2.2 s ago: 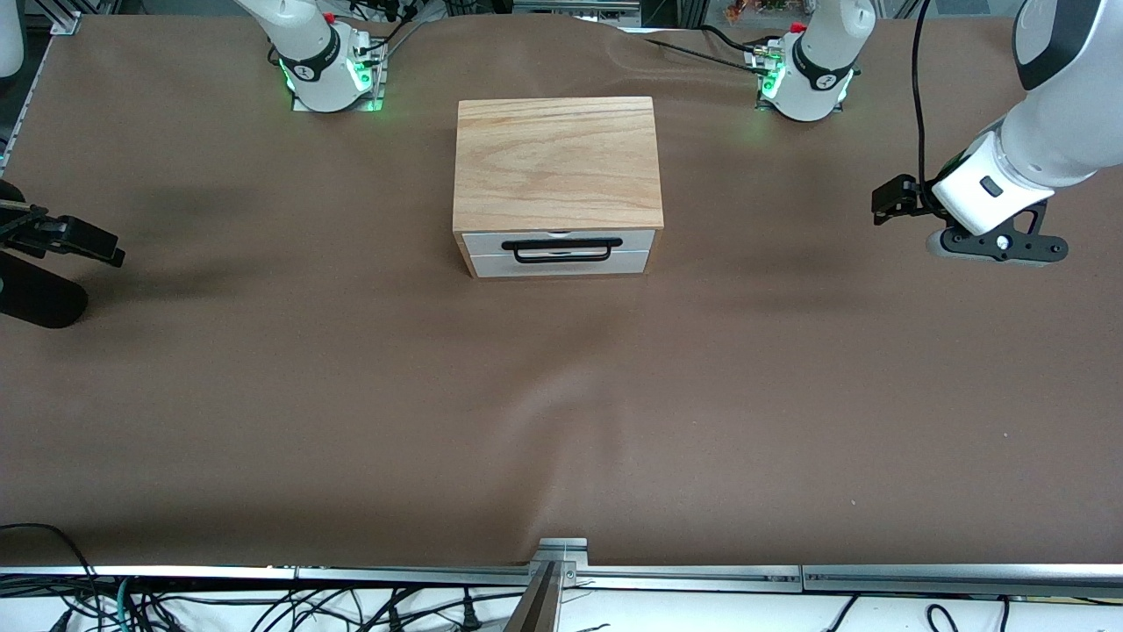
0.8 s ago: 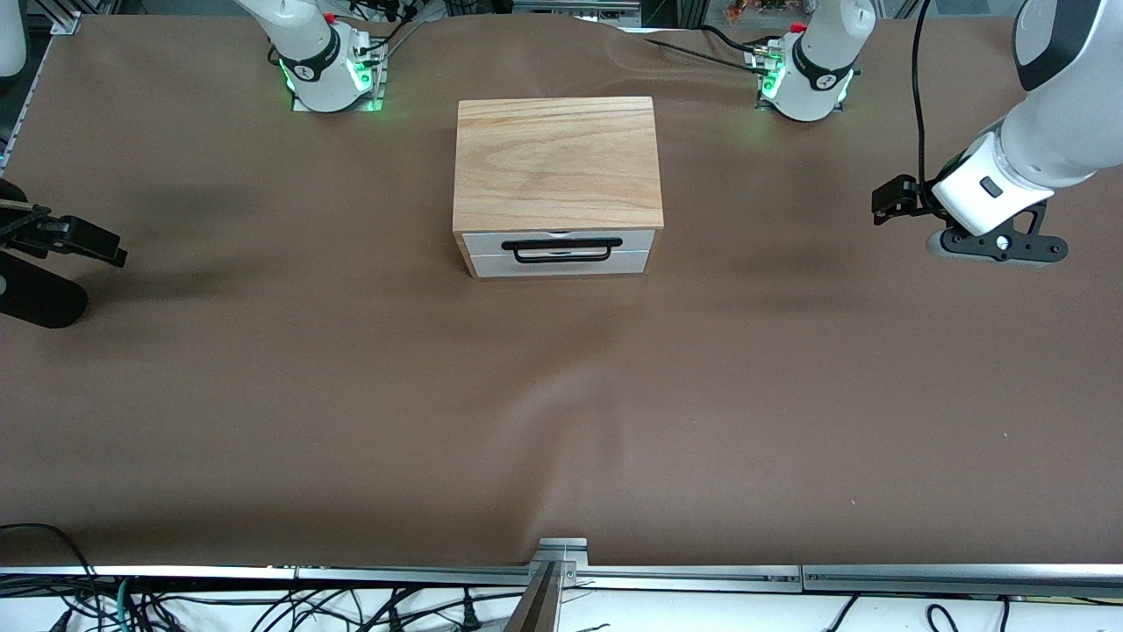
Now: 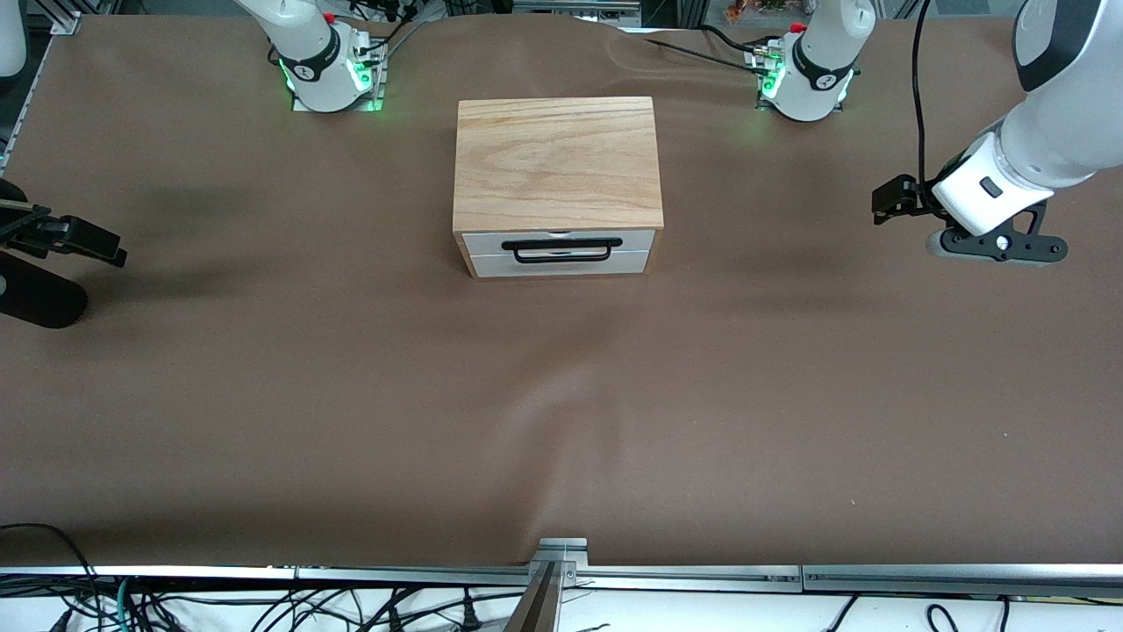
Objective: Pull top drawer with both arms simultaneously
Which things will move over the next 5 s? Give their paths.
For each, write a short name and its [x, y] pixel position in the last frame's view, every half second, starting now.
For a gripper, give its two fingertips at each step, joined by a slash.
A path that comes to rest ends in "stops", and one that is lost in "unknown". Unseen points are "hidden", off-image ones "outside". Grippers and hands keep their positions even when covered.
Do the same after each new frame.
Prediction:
robot's left gripper: [878, 217]/[944, 223] [879, 216]/[945, 223] [879, 216]/[945, 223] [880, 217]/[945, 223] [879, 216]/[945, 222] [882, 217]/[948, 222] [885, 217]/[951, 222] [873, 227]/[936, 231] [846, 248]/[905, 251] [811, 259]/[863, 263] [751, 252]/[796, 260]
robot's right gripper: [49, 251]/[119, 259] [49, 251]/[119, 259] [49, 251]/[119, 259] [49, 251]/[119, 259] [49, 251]/[119, 259] [49, 251]/[119, 259] [48, 251]/[118, 259] [47, 251]/[118, 259] [46, 251]/[117, 259] [106, 264]/[171, 268] [279, 298]/[314, 297]

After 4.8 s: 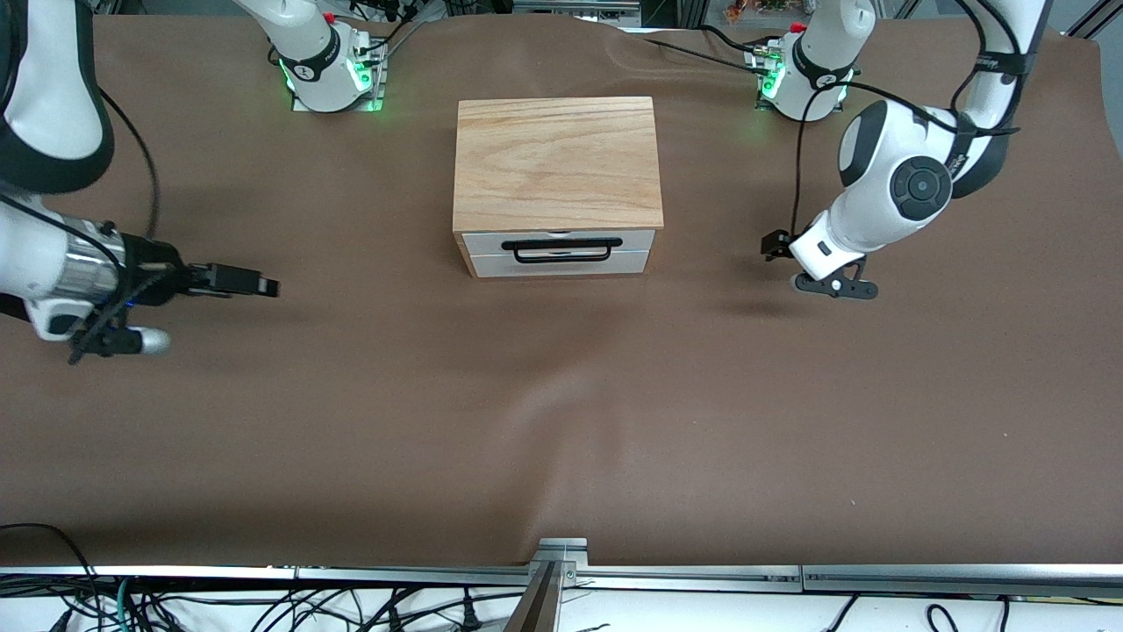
robot's left gripper: [769, 255]/[817, 262] [716, 250]/[751, 262] [681, 250]/[701, 268] [640, 249]/[643, 271] [597, 254]/[596, 265] [588, 245]/[587, 256] stops
robot's right gripper: [231, 290]/[275, 289] [369, 321]/[390, 315] [445, 318]/[446, 305] [502, 288]/[502, 268] [525, 272]/[524, 249] [536, 269]/[533, 248] [542, 264]/[541, 253] stops

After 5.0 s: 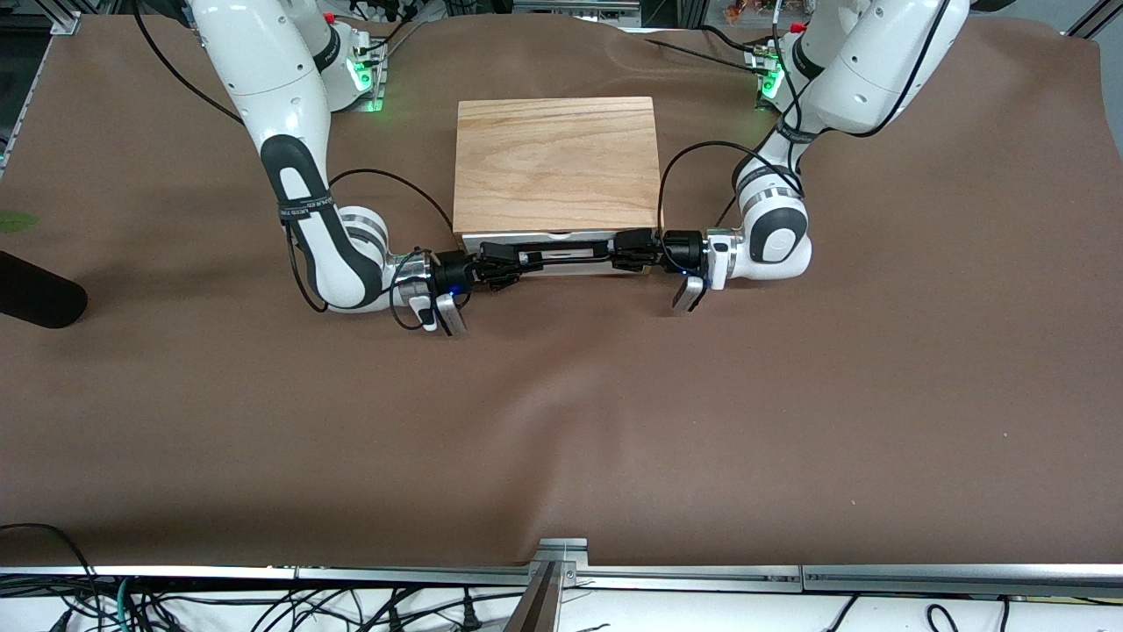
white-fronted wooden drawer with black handle: [560, 184] [560, 188] [560, 193] [560, 204] [560, 219] [560, 232] [560, 243] [560, 253] stops
robot's left gripper: [592, 249]/[592, 252] [592, 252]/[592, 254] [593, 260]/[593, 262] [594, 272]/[594, 274] [595, 288]/[594, 290] [596, 306]/[595, 307] [596, 316]/[596, 317] [609, 326]/[607, 328] [629, 320]/[627, 324] [707, 311]/[716, 318] [805, 252]/[843, 275]
robot's right gripper: [545, 261]/[544, 257] [545, 264]/[545, 259] [546, 272]/[545, 268] [546, 284]/[546, 280] [547, 301]/[546, 297] [547, 318]/[547, 315] [548, 329]/[548, 325] [545, 334]/[544, 331] [493, 390]/[490, 378] [414, 398]/[427, 381] [302, 389]/[338, 371]

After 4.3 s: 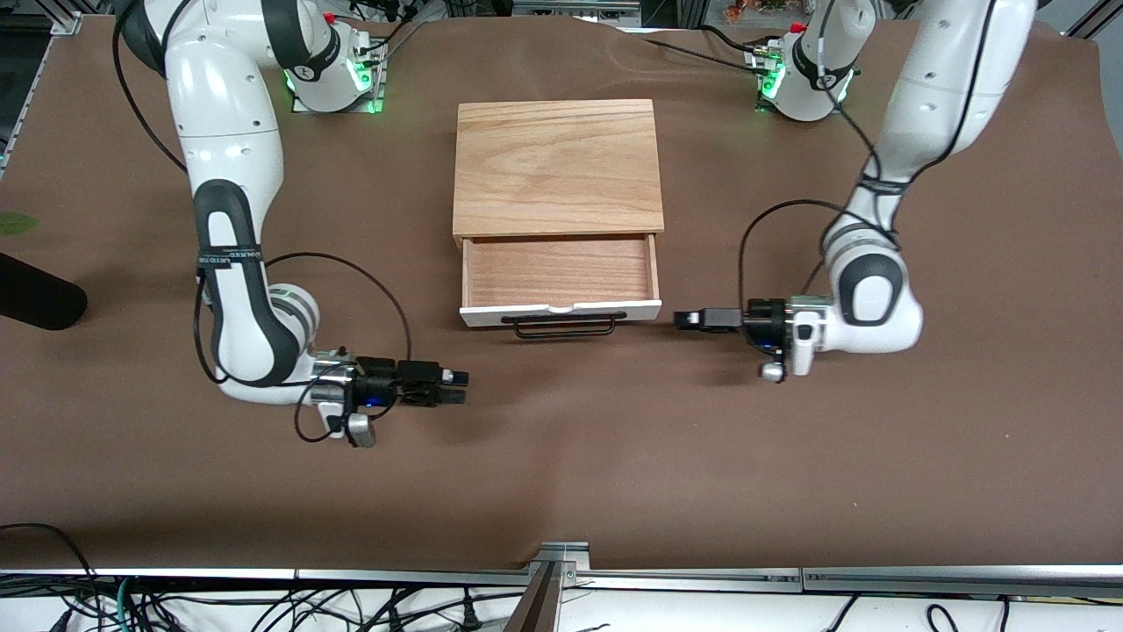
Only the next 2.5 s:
robot's left gripper: [673, 318]/[677, 322] [750, 281]/[775, 297] [862, 224]/[912, 249] [941, 209]/[1009, 232] [939, 204]/[1006, 225] [941, 207]/[1009, 222]
robot's right gripper: [466, 396]/[470, 379] [351, 391]/[377, 373] [247, 386]/[295, 370] [138, 365]/[204, 351] outside/[65, 276] [54, 239]/[127, 237]

